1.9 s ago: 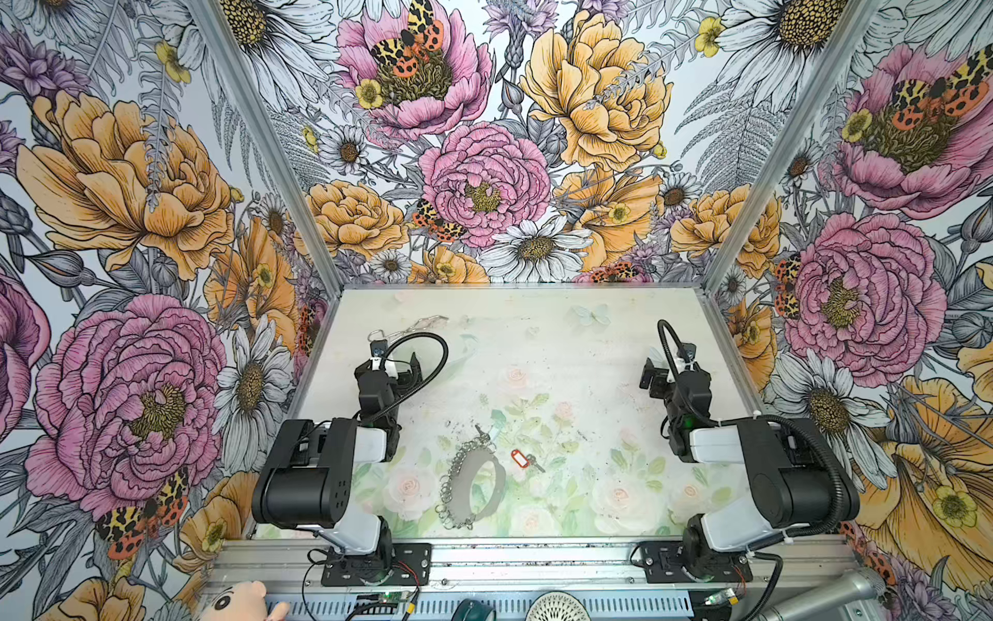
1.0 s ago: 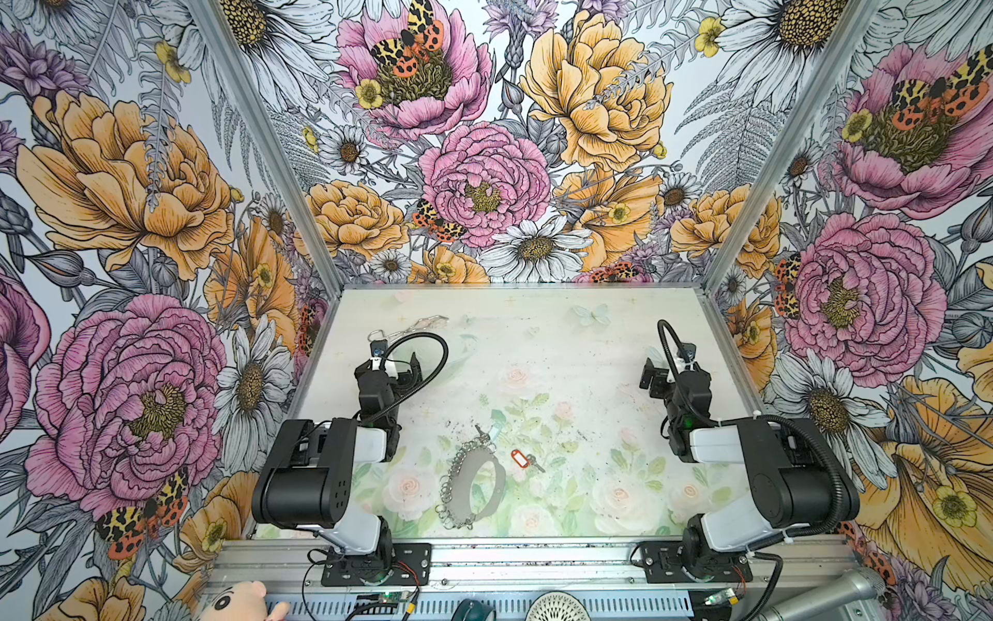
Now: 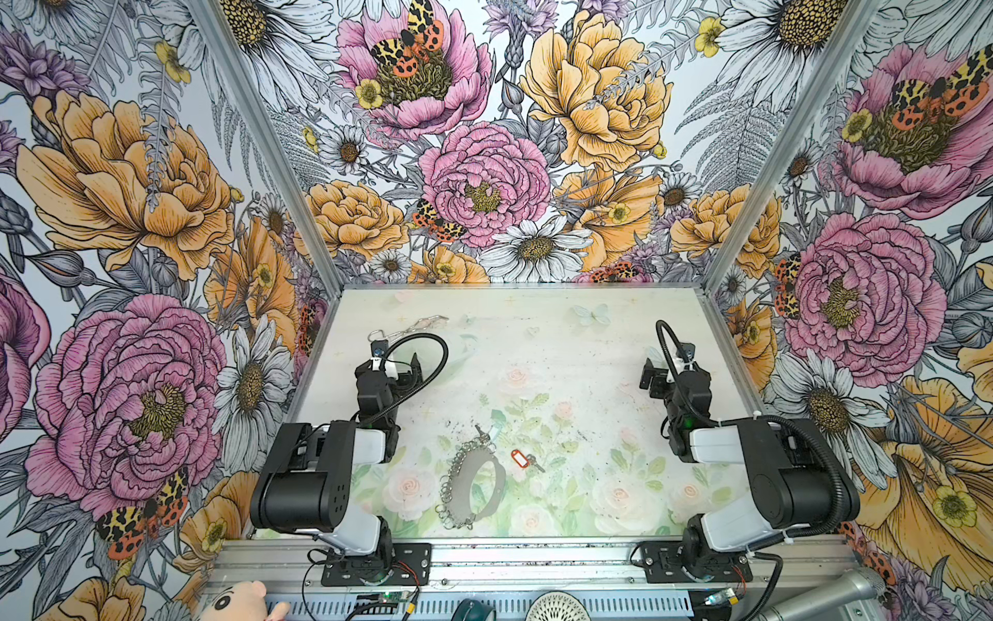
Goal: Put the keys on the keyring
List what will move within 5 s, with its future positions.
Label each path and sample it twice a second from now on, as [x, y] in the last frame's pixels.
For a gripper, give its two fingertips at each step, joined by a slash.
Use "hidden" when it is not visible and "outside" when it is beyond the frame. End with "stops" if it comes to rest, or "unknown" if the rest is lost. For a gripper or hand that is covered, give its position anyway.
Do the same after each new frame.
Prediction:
metal keyring plate with small rings: [472, 481] [472, 481] [472, 481] [472, 481] [472, 481] [472, 481] [472, 481] [472, 481] [472, 481] [482, 466] [496, 448]
robot's left gripper: [377, 358]/[415, 356] [374, 330]/[418, 323] [366, 371]/[394, 347] [458, 402]/[497, 395] [479, 447]/[520, 448] [483, 457]/[516, 452] [485, 446]/[506, 441] [498, 427]/[515, 424] [502, 426]/[522, 422] [510, 420]/[530, 416] [535, 389]/[555, 386]
robot's right gripper: [649, 360]/[689, 365] [646, 333]/[689, 335] [675, 349]/[709, 367] [613, 364]/[648, 372] [602, 373]/[638, 379] stops

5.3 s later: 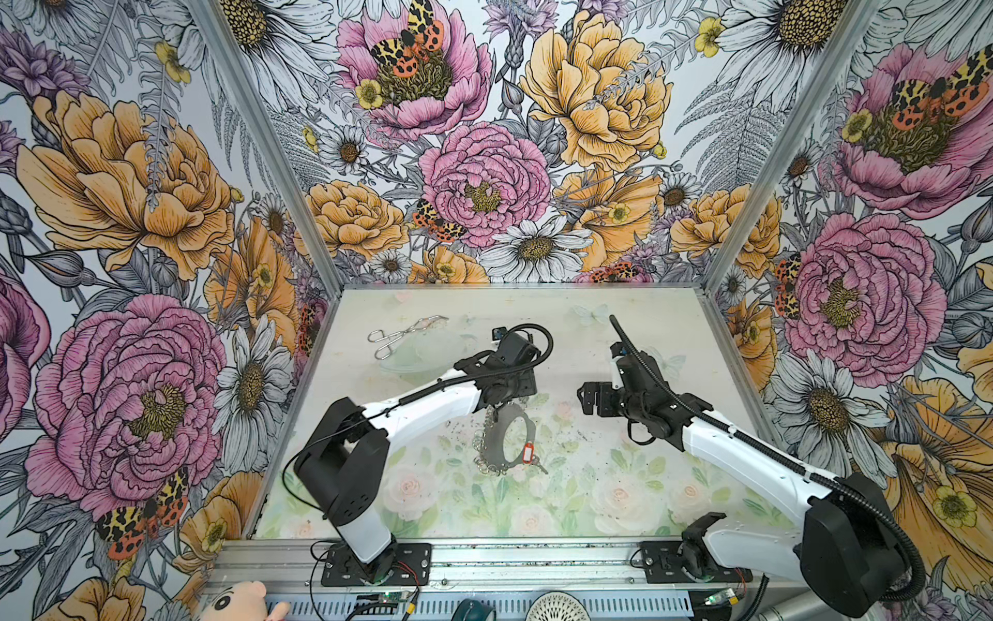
key with red tag: [532, 456] hidden hidden hidden [564, 447] stops
robot's left gripper: [505, 382]/[530, 378] [439, 409]/[465, 397] [437, 408]/[462, 394] [448, 405]/[470, 392] [493, 387]/[511, 382] [505, 386]/[515, 384] [513, 393]/[522, 393] [511, 397]/[522, 396] [516, 397]/[521, 397] [518, 398]/[519, 398] [510, 395]/[510, 395]
robot's right gripper: [580, 392]/[617, 392] [521, 446]/[557, 428] [525, 458]/[561, 440] [544, 456]/[581, 441] [569, 435]/[609, 424] [571, 416]/[612, 406] [572, 415]/[613, 406] [573, 414]/[614, 406] [572, 416]/[613, 407] [571, 417]/[612, 408] [578, 409]/[619, 403]

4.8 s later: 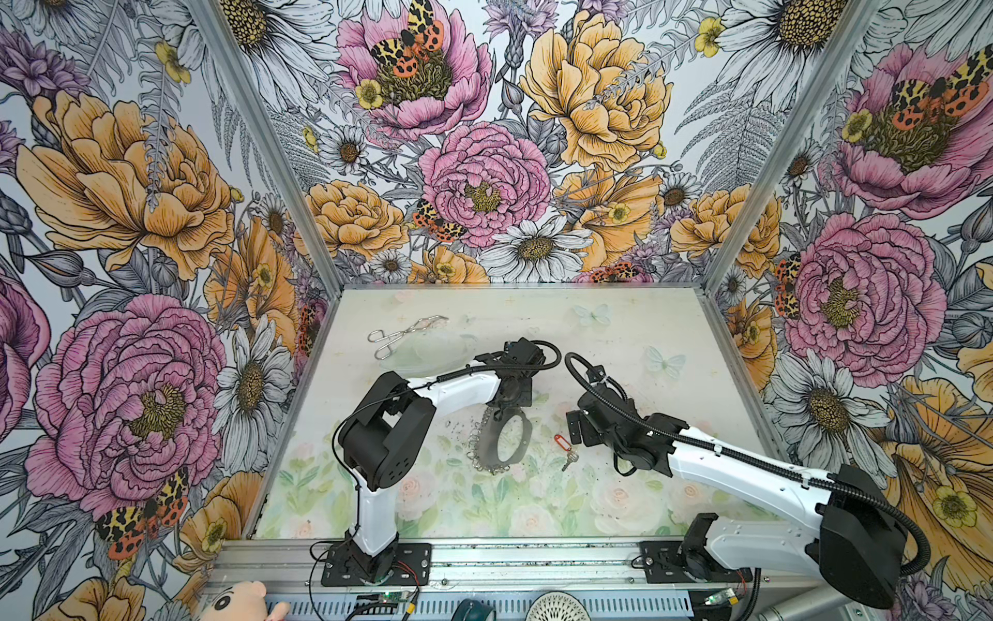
metal keyring plate with small rings: [501, 436] [497, 440] [496, 443] [504, 442] [513, 445] [523, 451] [526, 451] [523, 449] [537, 456] [537, 458] [535, 450]
robot's left gripper: [514, 397]/[515, 397] [505, 390]/[505, 390] [509, 400]/[509, 400] [522, 417]/[522, 417] [527, 424]/[527, 424] [529, 427]/[529, 427] [529, 427]/[529, 427] [527, 425]/[529, 429] [525, 426]/[527, 431] [528, 432]/[529, 434] [528, 423]/[528, 423]
robot's right gripper: [572, 416]/[613, 407] [572, 401]/[612, 392] [554, 409]/[575, 384] [532, 424]/[538, 409] [530, 430]/[531, 425] [531, 431]/[531, 427] [531, 431]/[531, 430] [535, 426]/[535, 425] [536, 429]/[536, 429] [534, 434]/[534, 433] [539, 426]/[544, 415]

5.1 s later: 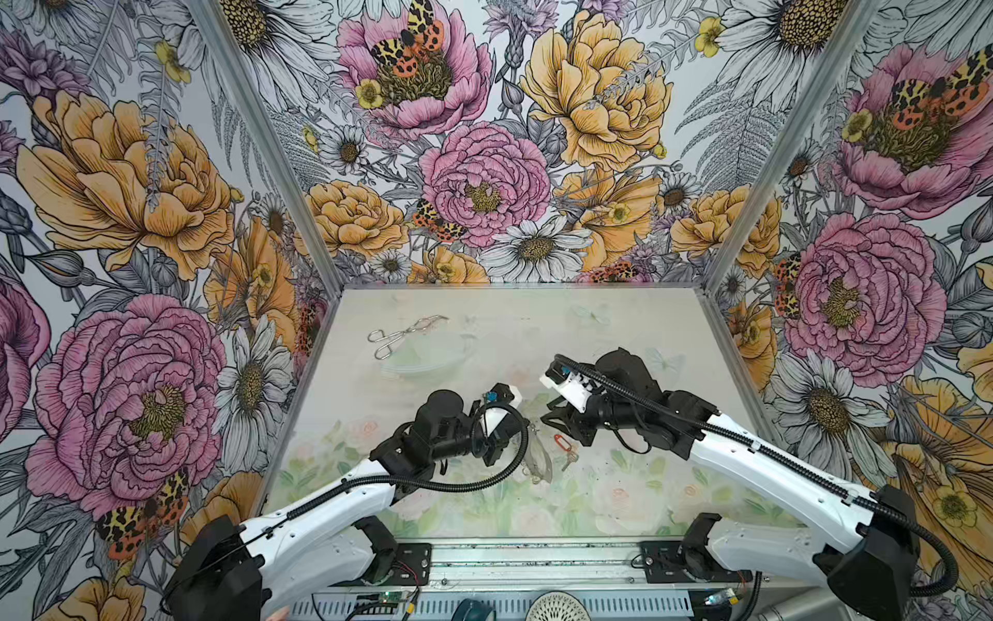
robot's right gripper: [542, 420]/[548, 408] [541, 413]/[550, 402] [533, 425]/[542, 414] [543, 418]/[551, 407] [547, 404]/[558, 390] [535, 424]/[544, 408] [534, 429]/[541, 413] [538, 425]/[540, 417] [536, 431]/[537, 426] stops

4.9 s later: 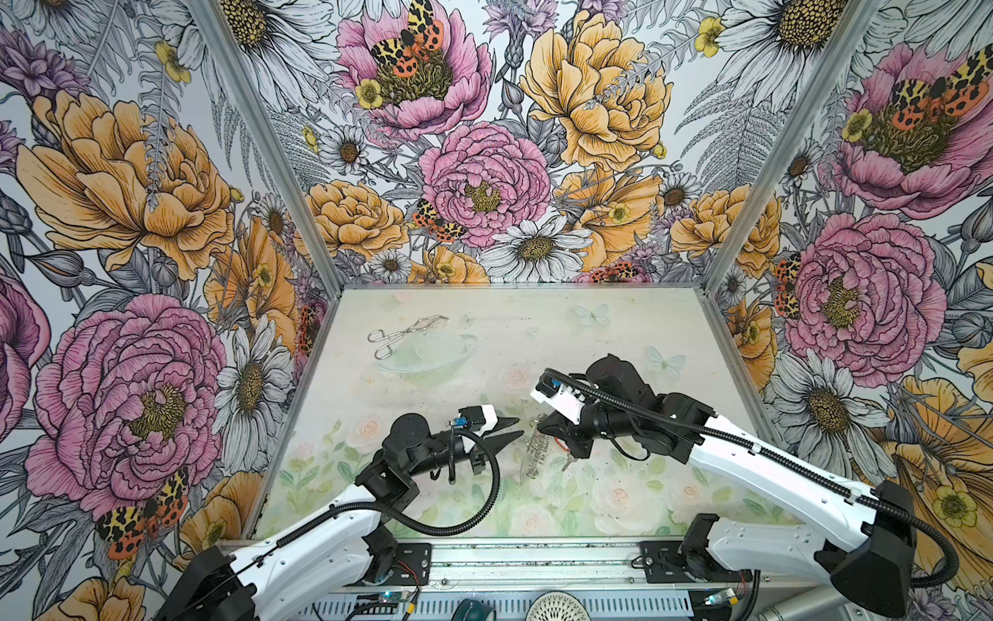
robot's left gripper: [519, 421]/[522, 432] [521, 430]/[524, 441] [526, 442]/[527, 448] [528, 447]/[528, 447] [528, 445]/[528, 445] [524, 435]/[524, 435] [521, 430]/[521, 430] stops
robot's right gripper: [539, 429]/[539, 428] [538, 439]/[538, 438] [536, 443]/[536, 442] [535, 446]/[535, 444] [535, 445]/[535, 443] [551, 425]/[556, 414] [564, 420]/[572, 414] [573, 447]/[583, 444] stops

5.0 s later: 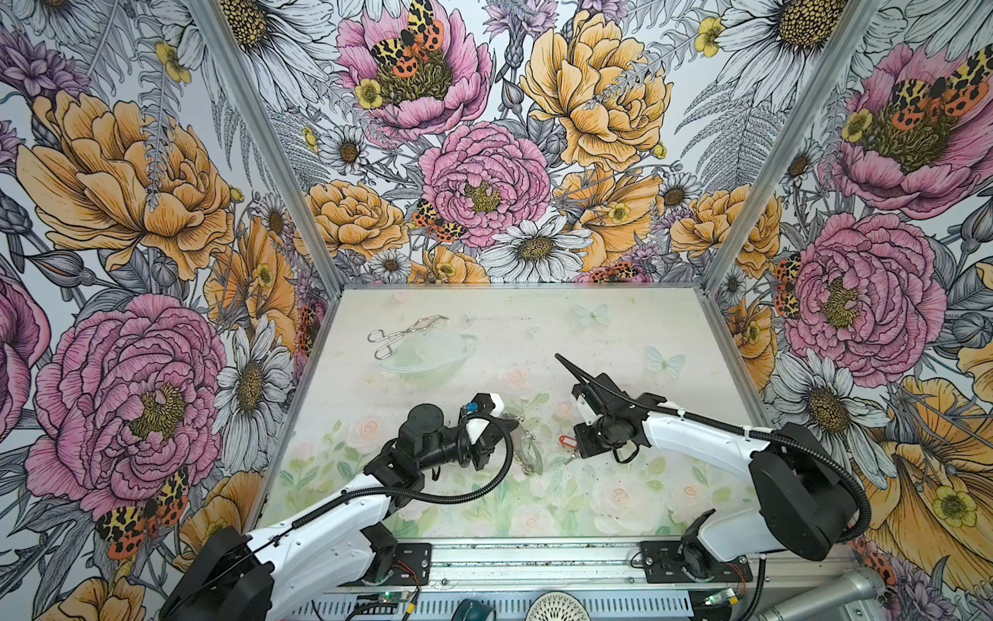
robot's right gripper: [580, 445]/[581, 445] [588, 451]/[589, 450] [586, 449]/[589, 447] [588, 445]/[597, 442] [588, 451]/[597, 451] [589, 449]/[590, 449] [591, 448]/[592, 448] [593, 453]/[593, 453] [590, 450]/[595, 448] [593, 445]/[601, 442] [595, 457]/[601, 456]

